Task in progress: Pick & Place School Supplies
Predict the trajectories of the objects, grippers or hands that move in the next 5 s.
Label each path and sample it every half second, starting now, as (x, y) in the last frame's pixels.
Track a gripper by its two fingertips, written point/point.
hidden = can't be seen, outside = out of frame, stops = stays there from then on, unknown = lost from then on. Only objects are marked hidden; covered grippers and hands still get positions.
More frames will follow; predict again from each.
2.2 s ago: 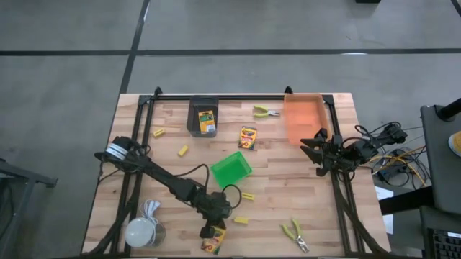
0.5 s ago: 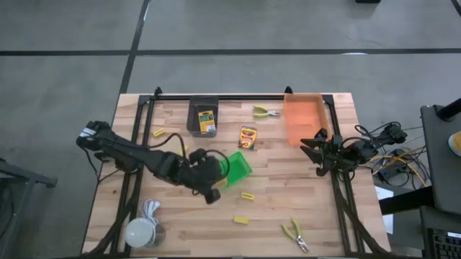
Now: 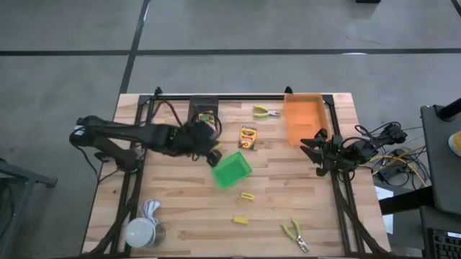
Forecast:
yellow crayon box: (214, 146) (199, 118) (203, 115) (206, 119) stops
robot's left gripper: (213, 139)/(213, 139) (198, 114)/(198, 114) (204, 104)/(204, 104) (210, 110)/(210, 110) (212, 114)/(212, 114) (210, 112)/(210, 112) (208, 109)/(208, 109) (208, 110)/(208, 110) (205, 106)/(206, 107) (203, 110)/(204, 112) (206, 106)/(208, 109)

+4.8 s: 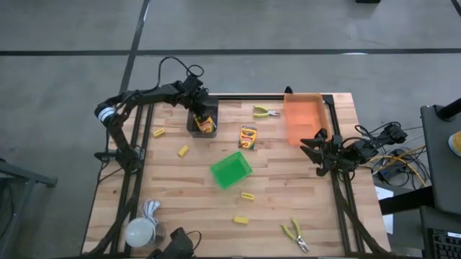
robot's left gripper: (205, 109)/(206, 111) (210, 102)/(213, 106) (211, 107)/(217, 109) (203, 113)/(204, 122) (183, 122)/(182, 133) (175, 125)/(173, 136) stops
robot's right gripper: (301, 147)/(300, 141) (301, 147)/(301, 141) (301, 147)/(301, 141) (301, 147)/(301, 141) (301, 147)/(300, 141) (301, 147)/(300, 141) (301, 147)/(300, 141) (301, 146)/(301, 140) (305, 139)/(306, 133) (306, 127)/(309, 122) (291, 122)/(293, 118)

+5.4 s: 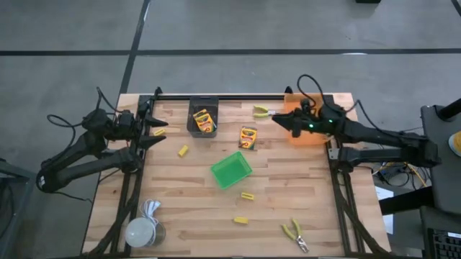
robot's right gripper: (271, 118)/(272, 116) (254, 125)/(256, 125) (251, 128)/(256, 130) (247, 131)/(253, 135) (246, 126)/(257, 129) (240, 121)/(249, 117) (242, 122)/(253, 123) (245, 123)/(260, 125) (247, 124)/(262, 127) (247, 126)/(262, 132) (239, 131)/(256, 134)

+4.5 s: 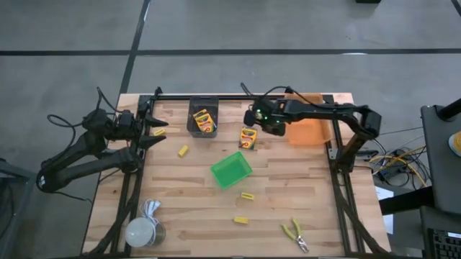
robot's right gripper: (247, 126)/(262, 132) (239, 131)/(256, 134) (240, 132)/(257, 135) (242, 133)/(258, 136) (238, 133)/(255, 136) (239, 134)/(256, 137) (239, 135)/(256, 138) (239, 134)/(256, 138) (241, 135)/(257, 138) (245, 137)/(262, 139) (246, 137)/(262, 139)

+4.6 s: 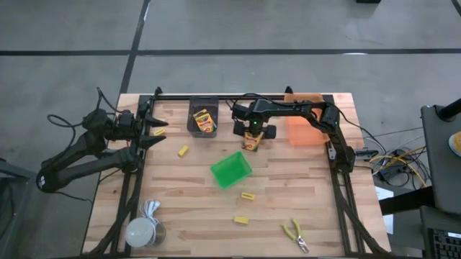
yellow crayon box: (252, 140) (252, 140) (253, 140) (253, 140) (253, 140) (250, 138) (241, 128) (233, 119) (229, 114) (226, 113) (221, 110)
robot's right gripper: (245, 137)/(262, 139) (245, 137)/(262, 139) (245, 137)/(261, 140) (246, 137)/(260, 139) (246, 137)/(259, 139) (244, 135)/(257, 137) (233, 127)/(247, 128) (225, 116)/(238, 114) (222, 113)/(233, 106) (222, 115)/(231, 107) (216, 112)/(225, 104)

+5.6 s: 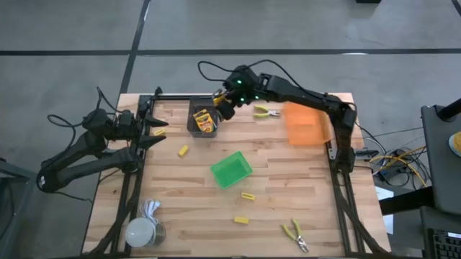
yellow crayon box: (220, 106) (227, 106) (229, 108) stops
robot's left gripper: (175, 124)/(173, 136) (175, 124)/(173, 136) (175, 124)/(173, 136) (175, 124)/(173, 136) (175, 124)/(173, 136) (174, 114)/(173, 125) (191, 111)/(192, 108) (206, 109)/(204, 104) (216, 112)/(214, 108) (221, 113)/(218, 109) (222, 114)/(218, 109)
robot's right gripper: (217, 108)/(225, 99) (226, 109)/(229, 98) (234, 108)/(232, 96) (238, 109)/(233, 96) (236, 112)/(231, 100) stops

